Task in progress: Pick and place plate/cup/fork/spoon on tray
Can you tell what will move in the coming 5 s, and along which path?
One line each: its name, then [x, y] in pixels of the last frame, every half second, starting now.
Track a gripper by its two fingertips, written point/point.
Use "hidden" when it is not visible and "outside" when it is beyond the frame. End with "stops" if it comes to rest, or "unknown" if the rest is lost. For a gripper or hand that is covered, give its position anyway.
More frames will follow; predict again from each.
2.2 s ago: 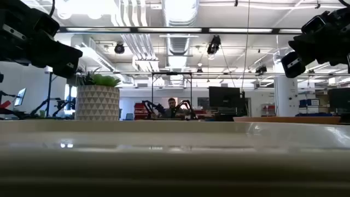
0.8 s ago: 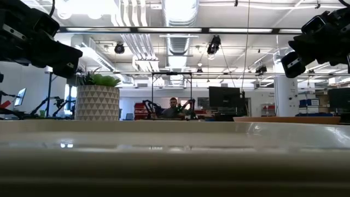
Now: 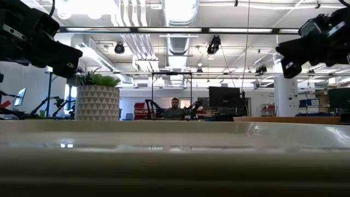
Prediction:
left gripper: [82, 53]/[70, 48] [84, 54]/[73, 49] [88, 46]/[82, 41] [92, 37]/[91, 33] [93, 4]/[90, 1] [90, 0]/[87, 0] [80, 5]/[77, 3] [74, 10]/[71, 5] [73, 11]/[71, 7] stops
right gripper: [276, 49]/[279, 44] [270, 53]/[272, 48] [268, 56]/[269, 51] [266, 60]/[266, 55] [269, 32]/[270, 27] [282, 0]/[283, 0] [279, 24]/[277, 21] [281, 55]/[277, 51] [295, 74]/[291, 70] [319, 49]/[315, 46] [333, 55]/[332, 52]

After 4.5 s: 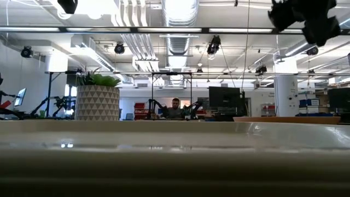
purple faceted cup: hidden hidden hidden hidden [340, 85] hidden [125, 8] [163, 30] [199, 51] [204, 66] [207, 77]
left gripper: [74, 12]/[71, 8] [75, 12]/[72, 8] [76, 13]/[74, 8] [77, 12]/[74, 8] [77, 13]/[74, 8] [71, 12]/[69, 7] [57, 10]/[54, 5] [53, 10]/[50, 5] [50, 9]/[47, 4] stops
right gripper: [320, 47]/[317, 44] [334, 56]/[333, 53] [348, 66]/[348, 62] [349, 81]/[347, 78] [347, 82]/[343, 80] outside [132, 6]/[130, 6] [165, 30]/[166, 28] [197, 53]/[200, 50] [207, 70]/[205, 66] [211, 81]/[209, 78]

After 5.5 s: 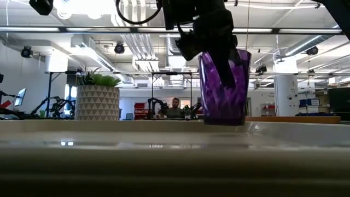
purple faceted cup: [225, 86] [216, 94] [211, 97] stops
left gripper: [50, 9]/[47, 4] [50, 9]/[47, 4] [50, 9]/[47, 4] [99, 24]/[97, 16] [147, 39]/[147, 28] [187, 56]/[189, 44] [191, 68]/[194, 59] [192, 76]/[196, 67] [185, 76]/[190, 70] [184, 78]/[190, 72] [189, 82]/[196, 75]
right gripper: [229, 89]/[233, 87] [215, 93]/[218, 90] [214, 74]/[220, 72] outside outside outside outside outside outside outside outside

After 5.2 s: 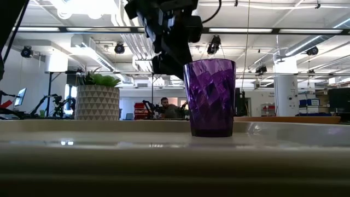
purple faceted cup: [211, 97] [208, 82] [145, 85] [72, 89] [66, 94] [56, 95] [56, 95] [59, 96] stops
left gripper: [191, 84]/[198, 77] [202, 78]/[207, 75] [145, 82]/[147, 82] [78, 88]/[76, 90] [72, 88]/[71, 90] [73, 88]/[68, 92] [81, 63]/[76, 64] [90, 31]/[87, 29] [97, 6]/[95, 2] [96, 10]/[95, 4] [95, 14]/[94, 7]
right gripper: outside outside outside outside outside outside outside outside [271, 83]/[268, 80] [280, 105]/[277, 102] [288, 127]/[286, 124]

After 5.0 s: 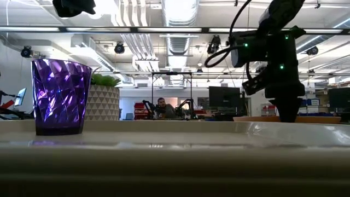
orange plate: [287, 121] [263, 97] [227, 47] [210, 31] [182, 66] [154, 86] [137, 91] [134, 112] [134, 112] [134, 112] [129, 113]
left gripper: [95, 14]/[94, 7] [90, 16]/[90, 8] [84, 16]/[84, 9] [75, 18]/[75, 12] outside outside outside [68, 15]/[67, 9] stops
right gripper: [288, 127]/[286, 124] [251, 78]/[252, 74] [208, 14]/[212, 13] outside outside [15, 76]/[30, 66] [40, 29]/[52, 26] [150, 31]/[152, 34] [231, 83]/[227, 81] [245, 101]/[241, 98] [244, 108]/[240, 105]

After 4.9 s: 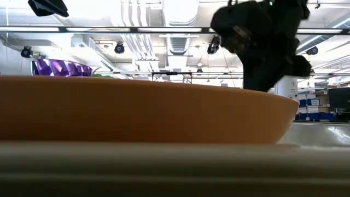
purple faceted cup: [61, 96] [54, 96] [48, 96] [43, 96] [51, 96] [69, 96] [84, 96] [87, 96] [100, 96] [110, 96] [110, 96]
orange plate: [134, 112] [107, 116] [79, 119] [57, 122] [64, 121] [84, 116] [101, 112] [105, 112] [125, 111] [145, 112] [145, 112]
beige tray: [175, 156] [171, 157] [168, 158] [165, 158] [168, 158] [176, 157] [183, 156] [184, 156] [189, 155] [192, 155] [192, 155]
right gripper: [250, 107]/[246, 104] [219, 111]/[215, 109] [188, 116]/[184, 114] [178, 125]/[174, 123] [236, 136]/[232, 134] [268, 124]/[265, 123] [290, 119]/[286, 117] [278, 134]/[274, 133] [290, 129]/[286, 128] [256, 89]/[253, 87] [212, 66]/[209, 65]

